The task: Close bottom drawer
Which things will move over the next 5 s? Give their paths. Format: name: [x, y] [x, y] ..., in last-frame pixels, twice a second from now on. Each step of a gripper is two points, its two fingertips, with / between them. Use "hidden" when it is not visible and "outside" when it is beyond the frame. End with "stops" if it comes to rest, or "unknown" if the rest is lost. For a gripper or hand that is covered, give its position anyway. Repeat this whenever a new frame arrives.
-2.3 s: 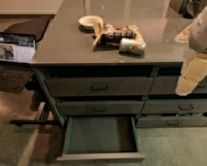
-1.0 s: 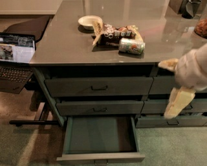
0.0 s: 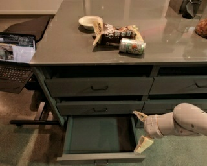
dark green drawer: [101, 139] [101, 139] [101, 139] [101, 139] [101, 139] [101, 139] [101, 139] [101, 139] [101, 139] [101, 137] [101, 133]
robot gripper: [133, 112]/[136, 152] [132, 113]/[135, 153] [130, 118]/[134, 158] [128, 135]/[130, 158] [126, 148]/[127, 158] [124, 156]/[124, 159] [123, 160]/[123, 163] [122, 161]/[122, 164] [121, 161]/[121, 163] [120, 158]/[120, 160] [118, 150]/[118, 162]

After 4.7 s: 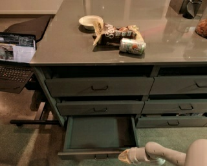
dark green drawer: [101, 136] [101, 132] [101, 126] [101, 123] [101, 123] stops
robot gripper: [119, 156]/[119, 158] [118, 147]/[117, 164] [118, 135]/[115, 162] [116, 134]/[114, 159] [115, 136]/[113, 156] [114, 140]/[113, 150] [113, 144]/[113, 146] [113, 138]/[113, 140] [113, 132]/[113, 134] [114, 129]/[114, 131] [114, 128]/[114, 129]

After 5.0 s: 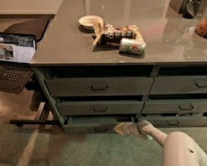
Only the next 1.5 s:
robot gripper: [114, 128]/[114, 129] [116, 125]/[114, 138] [118, 121]/[115, 142] [120, 119]/[115, 142]

